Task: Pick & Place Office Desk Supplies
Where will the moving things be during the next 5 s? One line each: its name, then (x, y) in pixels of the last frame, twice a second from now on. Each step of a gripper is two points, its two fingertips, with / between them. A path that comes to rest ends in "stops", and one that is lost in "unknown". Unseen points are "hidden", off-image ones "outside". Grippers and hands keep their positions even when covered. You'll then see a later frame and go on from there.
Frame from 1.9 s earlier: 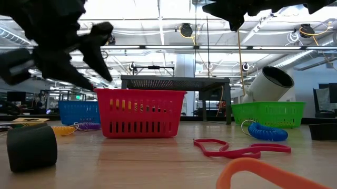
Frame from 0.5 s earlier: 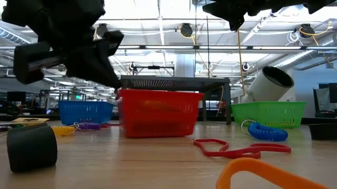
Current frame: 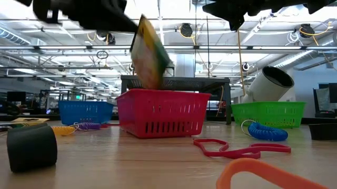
yellow crayon box: (150, 53) (152, 47) (154, 40) (152, 45) (149, 55) (172, 70) (179, 93) (165, 109) stops
robot's left gripper: (139, 28)/(139, 28) outside outside (142, 12)/(142, 12) (140, 17)/(140, 17) (141, 23)/(142, 18) (148, 36)/(152, 24) (104, 67)/(103, 60) (56, 68)/(50, 69) (50, 48)/(45, 44) (28, 95)/(23, 92)
robot's right gripper: outside/(204, 8) (205, 2)/(203, 10) (203, 8)/(205, 12) (205, 10)/(210, 11) (205, 9)/(210, 11) (205, 12)/(210, 14) (205, 13)/(210, 15) outside/(204, 3) stops

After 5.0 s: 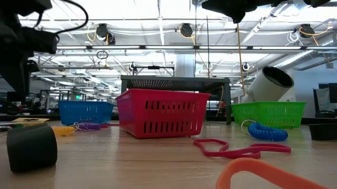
yellow crayon box: (24, 123) (24, 123) (23, 124) (18, 125) (10, 126) (7, 126) (4, 126) (2, 126) (4, 125) (25, 118) (54, 107)
robot's left gripper: (28, 96)/(24, 93) (45, 100)/(47, 99) (42, 115)/(43, 115) (30, 124)/(29, 124) (27, 124)/(25, 124) (15, 124)/(11, 124) (5, 123)/(1, 123) outside outside (24, 97)/(24, 97) (64, 40)/(64, 40)

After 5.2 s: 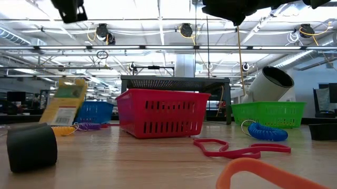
yellow crayon box: (63, 104) (61, 121) stops
robot's left gripper: (75, 19)/(75, 19) (76, 27)/(75, 26) (45, 80)/(44, 80) (29, 110)/(27, 109) (35, 104)/(33, 103) (39, 81)/(40, 80) (46, 84)/(49, 81) (48, 91)/(49, 85) (49, 105)/(51, 99) (55, 109)/(59, 105) (61, 110)/(65, 107)

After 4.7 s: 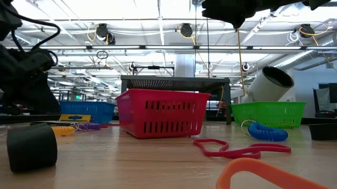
robot's left gripper: (56, 111)/(60, 107) (61, 112)/(66, 108) (63, 113)/(68, 110) (66, 128)/(70, 124) (73, 121)/(73, 121) (87, 101)/(87, 101) (91, 88)/(89, 83) (100, 80)/(97, 77) (104, 108)/(97, 108) (103, 111)/(96, 112) (100, 111)/(93, 112)
robot's right gripper: (203, 6)/(203, 13) (203, 6)/(203, 13) (203, 6)/(203, 13) (203, 6)/(203, 13) (203, 6)/(203, 14) (203, 6)/(203, 14) (203, 8)/(203, 15) (202, 12)/(202, 19) (202, 14)/(202, 20) (204, 20)/(204, 26) (204, 20)/(204, 26)

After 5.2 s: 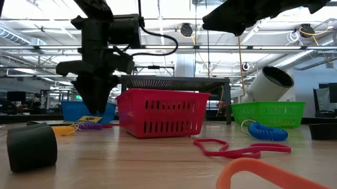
yellow crayon box: (65, 122) (59, 122) (52, 122) (57, 115) (104, 87) (126, 57) (149, 27) (163, 56) (158, 73) (158, 87) (160, 101)
purple coil keychain: (89, 127) (89, 127) (89, 127) (93, 126) (110, 125) stops
robot's left gripper: (99, 115)/(91, 115) (89, 119)/(79, 119) (83, 119)/(83, 119) (83, 105)/(83, 105) (102, 52)/(102, 52) (121, 7)/(121, 7) outside (163, 24)/(163, 24) (162, 42)/(162, 42) (160, 69)/(160, 69) (159, 69)/(160, 65)
robot's right gripper: (204, 20)/(204, 26) (204, 20)/(204, 26) (204, 20)/(204, 26) (203, 19)/(204, 25) (203, 19)/(204, 25) (203, 19)/(204, 25) (203, 19)/(204, 26) (206, 19)/(207, 22) (214, 22)/(216, 25) stops

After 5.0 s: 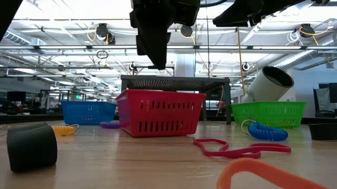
red rubber band: (241, 149) (241, 149) (241, 149) (241, 149) (241, 149) (241, 149) (241, 149) (241, 149) (241, 149) (236, 148) (225, 145)
robot's left gripper: (159, 69)/(160, 65) (154, 49)/(152, 33) outside outside outside (89, 81)/(67, 70) (78, 51)/(51, 30) (89, 40)/(63, 19) (85, 52)/(59, 32) (83, 52)/(58, 31) (81, 56)/(56, 36)
robot's right gripper: (214, 22)/(216, 24) (215, 15)/(216, 19) outside outside outside outside outside/(248, 9) (280, 58)/(264, 72) (262, 89)/(243, 96) (278, 111)/(251, 114) (268, 160)/(240, 151)

